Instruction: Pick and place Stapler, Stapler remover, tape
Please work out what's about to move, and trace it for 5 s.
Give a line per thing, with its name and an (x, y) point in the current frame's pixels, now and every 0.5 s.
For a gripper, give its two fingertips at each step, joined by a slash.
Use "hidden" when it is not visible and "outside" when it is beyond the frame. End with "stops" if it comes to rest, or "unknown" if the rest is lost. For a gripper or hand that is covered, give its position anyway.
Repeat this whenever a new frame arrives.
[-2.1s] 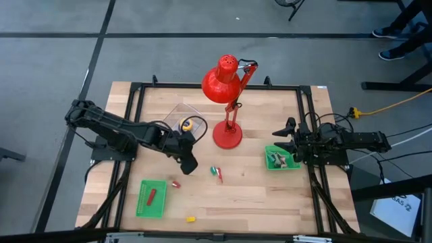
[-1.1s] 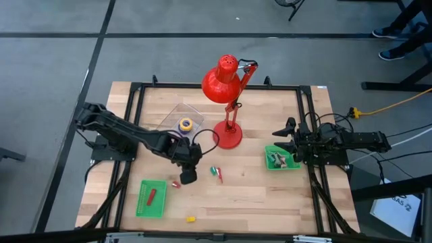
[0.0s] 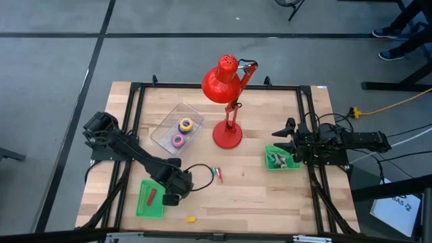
robot's left gripper: (178, 181)/(177, 188) (177, 178)/(176, 188) (178, 182)/(178, 189) (181, 187)/(181, 189) (184, 187)/(185, 189) (158, 206)/(159, 208) (150, 201)/(153, 202) (153, 194)/(159, 198) (159, 187)/(166, 192) (197, 162)/(202, 167) (225, 157)/(228, 163)

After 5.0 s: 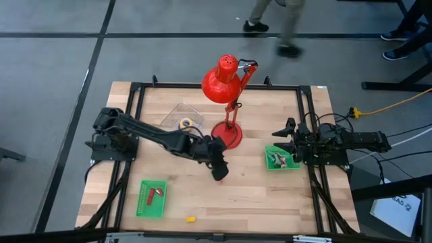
robot's left gripper: (225, 157)/(228, 163) (216, 160)/(215, 168) (214, 163)/(212, 170) (213, 173)/(212, 178) (207, 181)/(207, 181) (211, 174)/(211, 176) (214, 168)/(217, 177) (213, 170)/(216, 178) (212, 174)/(212, 176) (198, 176)/(198, 178) (173, 187)/(175, 189)

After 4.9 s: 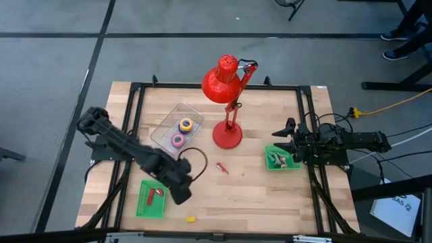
robot's left gripper: (180, 185)/(181, 187) (146, 197)/(148, 199) (137, 196)/(139, 198) (147, 199)/(149, 201) (153, 197)/(157, 201) (164, 186)/(170, 190) (197, 165)/(201, 170) (232, 154)/(234, 160) (231, 159)/(230, 166) (225, 163)/(222, 169) (221, 168)/(220, 172)

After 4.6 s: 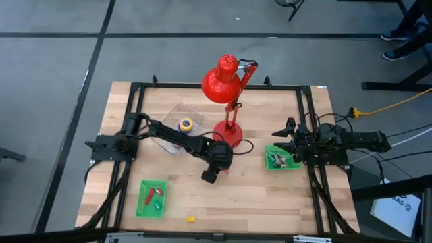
red and silver stapler: (222, 168) hidden hidden hidden (179, 192) (169, 192) (160, 195) (155, 196) hidden hidden hidden
robot's left gripper: (224, 164)/(221, 170) (220, 171)/(220, 172) (216, 171)/(216, 173) (195, 181)/(196, 183) (180, 195)/(181, 197) (168, 195)/(169, 197) (155, 200)/(156, 201) (153, 198)/(154, 200) (151, 199)/(153, 201) (151, 200)/(154, 203) (146, 198)/(152, 204)

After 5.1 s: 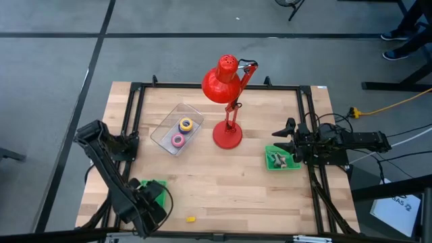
robot's left gripper: (148, 197)/(153, 204) (157, 191)/(159, 199) (175, 201)/(175, 210) (190, 207)/(189, 215) (190, 216)/(190, 223) (192, 215)/(192, 222) (191, 216)/(191, 219) (190, 217)/(189, 219) (187, 210)/(187, 213) (168, 200)/(168, 203) (147, 193)/(148, 196)

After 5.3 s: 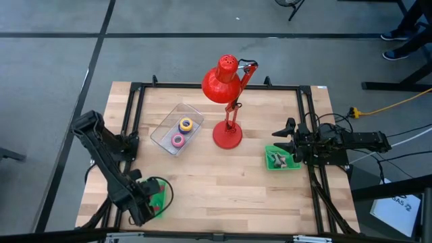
robot's left gripper: (144, 194)/(145, 197) (146, 184)/(148, 188) (155, 177)/(159, 183) (171, 154)/(174, 159) (181, 148)/(182, 154) (175, 138)/(174, 144) (168, 134)/(168, 140) (170, 130)/(170, 136) (171, 140)/(170, 146) (172, 138)/(171, 144) (175, 141)/(174, 147)

